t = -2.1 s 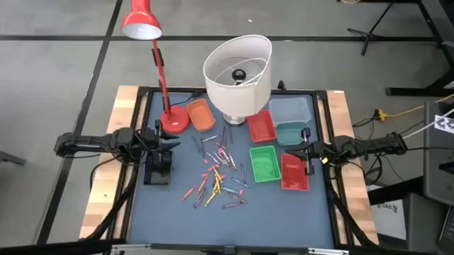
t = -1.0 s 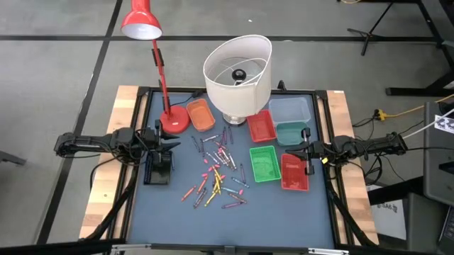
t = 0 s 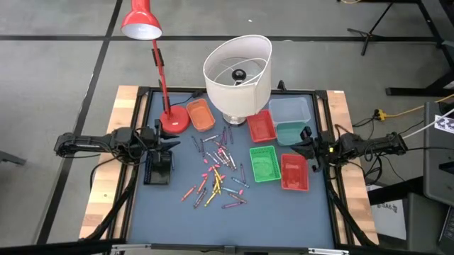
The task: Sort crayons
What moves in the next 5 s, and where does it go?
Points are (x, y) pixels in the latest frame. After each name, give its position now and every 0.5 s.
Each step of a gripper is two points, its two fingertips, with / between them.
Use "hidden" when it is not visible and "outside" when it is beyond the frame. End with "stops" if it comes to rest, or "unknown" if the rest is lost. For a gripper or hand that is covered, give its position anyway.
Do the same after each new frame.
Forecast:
robot's right gripper: (291, 148)/(291, 147) (294, 145)/(292, 139) (292, 143)/(290, 137) (261, 151)/(262, 143) (237, 158)/(238, 150) (231, 161)/(233, 154) (231, 165)/(233, 158) (231, 161)/(234, 154) (232, 164)/(235, 158) (232, 164)/(234, 160) (233, 164)/(233, 162)

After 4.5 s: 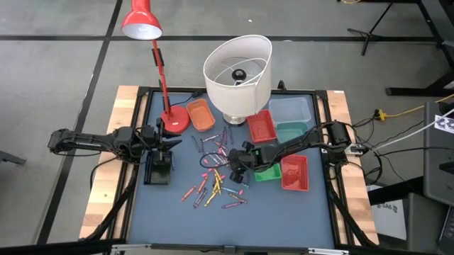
robot's right gripper: (232, 164)/(234, 160) (233, 164)/(233, 162) (233, 163)/(233, 162) (232, 160)/(232, 159) (258, 148)/(258, 147) (285, 125)/(285, 124) (295, 113)/(295, 112) (294, 109)/(294, 108) (293, 104)/(294, 102) (294, 103)/(295, 102) (298, 103)/(300, 102)

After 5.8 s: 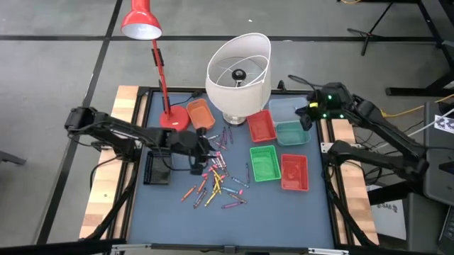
white crayon: (212, 158) (212, 158) (212, 158) (212, 158) (212, 158) (212, 158) (212, 158) (212, 158) (213, 158) (221, 158) (228, 159)
robot's left gripper: (218, 153)/(217, 158) (215, 153)/(214, 158) (213, 154)/(213, 158) (211, 156)/(210, 160) (212, 155)/(211, 160) (211, 154)/(210, 158) (209, 153)/(207, 157) (206, 155)/(205, 159) (206, 156)/(206, 157) (207, 157)/(207, 157) (219, 158)/(219, 158)
robot's right gripper: (294, 113)/(296, 112) (279, 130)/(279, 128) (267, 153)/(267, 151) (261, 161)/(262, 158) (257, 163)/(257, 160) (257, 163)/(257, 160) (257, 163)/(257, 161) (257, 163)/(257, 161) (257, 163)/(257, 160) (255, 163)/(256, 159) (248, 165)/(250, 157)

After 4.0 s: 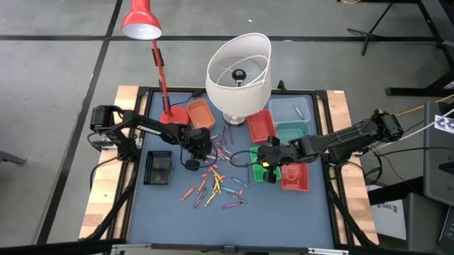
white crayon: (213, 158) (221, 158) (228, 159) (236, 159) (240, 158) (242, 159) (242, 159) (245, 156) hidden hidden hidden
robot's left gripper: (206, 156)/(206, 157) (207, 157)/(207, 157) (219, 158)/(219, 158) (231, 159)/(230, 159) (235, 157)/(235, 158) (235, 158)/(235, 158) (235, 158)/(235, 159) (236, 156)/(235, 160) stops
robot's right gripper: (257, 163)/(257, 160) (255, 163)/(256, 159) (248, 165)/(250, 157) (244, 163)/(245, 155) (244, 163)/(245, 155) (245, 161)/(245, 158) (245, 160)/(245, 159) (247, 158)/(247, 156) (269, 141)/(270, 140) (288, 119)/(289, 118) (294, 108)/(295, 107)

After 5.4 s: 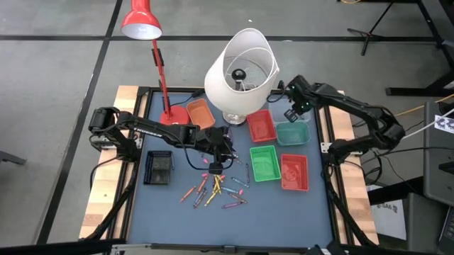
robot's left gripper: (236, 153)/(235, 158) (236, 152)/(235, 158) (228, 142)/(228, 147) (216, 142)/(216, 147) (214, 147)/(214, 151) (211, 150)/(211, 154) (214, 149)/(214, 153) (217, 151)/(217, 156) (216, 154)/(216, 158) (216, 156)/(216, 158) (218, 157)/(218, 157)
robot's right gripper: (296, 110)/(297, 109) (295, 111)/(296, 110) (294, 112)/(297, 109) (294, 112)/(298, 109) (294, 112)/(298, 109) (296, 114)/(300, 111) (299, 115)/(303, 111) (298, 117)/(303, 114) (290, 124)/(294, 121) (277, 138)/(279, 134) (271, 149)/(273, 143)

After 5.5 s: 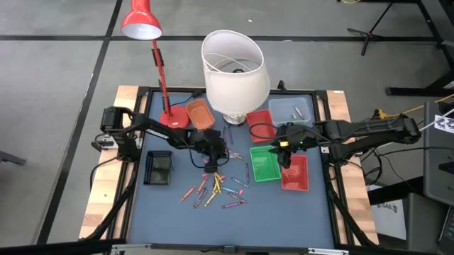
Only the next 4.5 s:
robot's left gripper: (228, 157)/(228, 158) (244, 154)/(244, 154) (254, 146)/(254, 146) (256, 144)/(256, 144) (256, 144)/(256, 144) (256, 144)/(256, 144) (256, 145)/(256, 146) (256, 145)/(256, 146) (256, 144)/(256, 147) (249, 145)/(248, 151)
robot's right gripper: (269, 151)/(271, 145) (263, 149)/(265, 143) (260, 148)/(262, 142) (260, 148)/(262, 142) (261, 145)/(261, 144) (261, 144)/(261, 141) (260, 144)/(261, 141) (260, 143)/(261, 142) (261, 142)/(261, 142) (274, 130)/(274, 129)

